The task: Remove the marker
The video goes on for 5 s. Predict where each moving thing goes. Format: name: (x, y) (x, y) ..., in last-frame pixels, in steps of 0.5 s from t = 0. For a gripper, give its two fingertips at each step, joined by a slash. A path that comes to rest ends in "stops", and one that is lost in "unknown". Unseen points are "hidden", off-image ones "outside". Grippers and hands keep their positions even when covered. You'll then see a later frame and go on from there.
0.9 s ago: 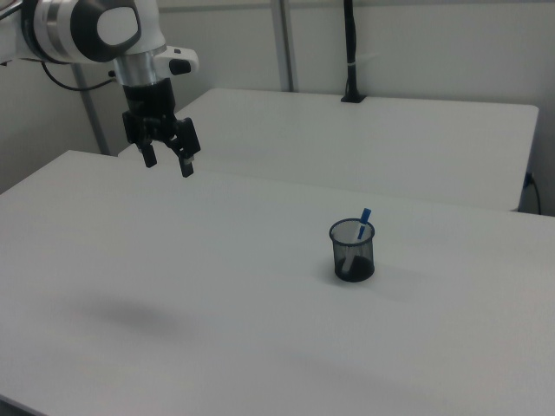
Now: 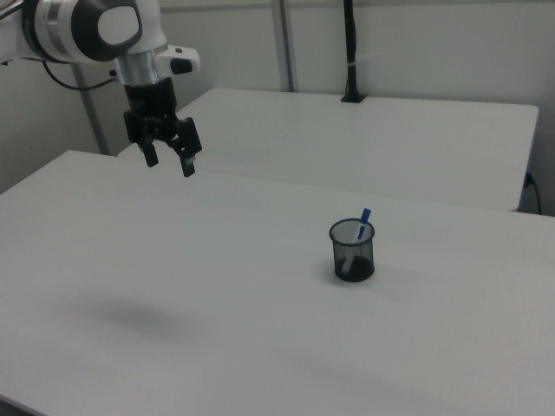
blue and white marker: (356, 242) (356, 242) (356, 242) (356, 242) (356, 242) (356, 242) (356, 242) (357, 243) (359, 242) (365, 239) (349, 208)
gripper: (190, 174)/(157, 166) (191, 174)/(158, 166) (206, 169)/(173, 160) (260, 166)/(223, 159) (321, 182)/(286, 174) (358, 190)/(323, 181) (377, 207)/(345, 197) (387, 223)/(361, 214) (381, 220)/(373, 218) (381, 213)/(375, 211) (373, 178)/(366, 176)

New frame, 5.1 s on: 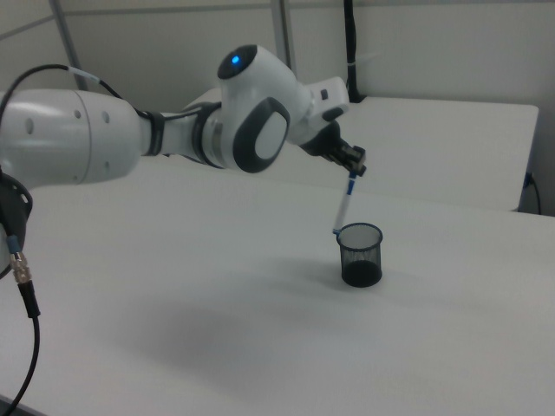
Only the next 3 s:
blue and white marker: (345, 200) (310, 218) (274, 235) (260, 247) (265, 253) (270, 260) (267, 259)
gripper: (363, 172)/(356, 170) (316, 180)/(310, 178) (282, 204)/(275, 202) (280, 225)/(264, 221) (258, 206)/(227, 200) (200, 174)/(168, 171) (170, 169)/(137, 164)

